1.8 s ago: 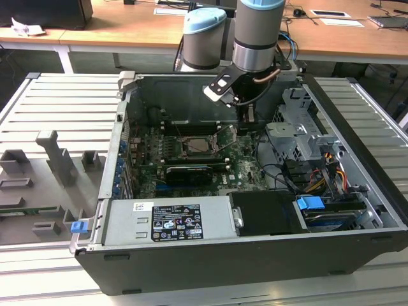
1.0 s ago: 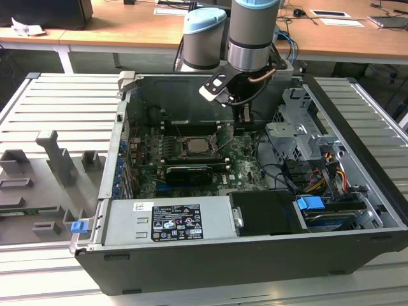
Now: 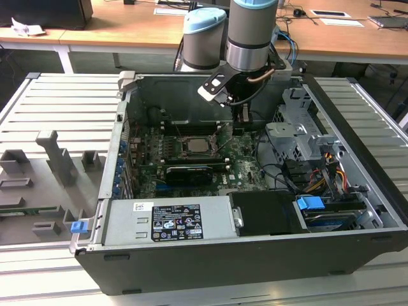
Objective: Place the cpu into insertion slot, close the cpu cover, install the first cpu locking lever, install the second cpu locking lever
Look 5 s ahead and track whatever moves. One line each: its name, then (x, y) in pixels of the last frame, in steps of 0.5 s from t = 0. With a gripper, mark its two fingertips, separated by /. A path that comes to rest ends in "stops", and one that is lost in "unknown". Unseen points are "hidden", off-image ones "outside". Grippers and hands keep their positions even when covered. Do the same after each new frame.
gripper: (237, 136)/(237, 136) (236, 136)/(236, 136) (234, 136)/(234, 136) (233, 136)/(233, 136) (232, 136)/(232, 136) (232, 136)/(232, 136) (231, 136)/(231, 136) (230, 136)/(230, 136) (228, 136)/(228, 136) stops

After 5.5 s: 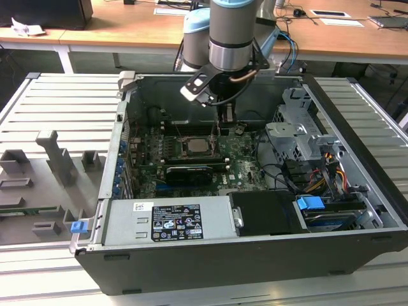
metal CPU socket cover: (215, 136) (209, 139) (204, 143) (198, 146) stops
gripper: (223, 136)/(223, 136) (221, 136)/(221, 136) (219, 136)/(219, 136) (218, 136)/(218, 136) (215, 137)/(215, 137) (213, 140)/(213, 140) (208, 141)/(208, 141) (200, 141)/(200, 141) (198, 141)/(198, 141) stops

